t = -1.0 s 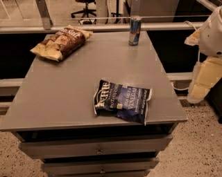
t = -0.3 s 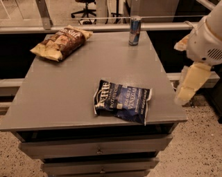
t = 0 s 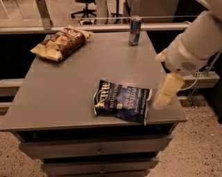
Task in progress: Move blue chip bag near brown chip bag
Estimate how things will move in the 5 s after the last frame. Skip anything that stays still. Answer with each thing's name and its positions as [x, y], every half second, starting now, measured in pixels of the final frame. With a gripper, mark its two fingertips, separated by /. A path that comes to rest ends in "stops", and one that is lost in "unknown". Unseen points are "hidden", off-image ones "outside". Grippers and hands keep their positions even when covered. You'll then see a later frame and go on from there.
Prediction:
blue chip bag: [122, 102] [122, 102] [121, 97] [118, 90] [119, 79] [115, 68] [102, 60] [86, 51] [80, 47] [82, 48] [80, 53]
robot gripper: [157, 107]/[156, 59] [138, 112]/[139, 68] [121, 108]/[123, 84] [117, 95]/[119, 86] [119, 83]/[120, 76] [116, 72]/[117, 66] [102, 64]/[104, 58] [86, 54]/[87, 49] [80, 49]/[82, 45] [81, 51]/[84, 43] [78, 57]/[84, 39]

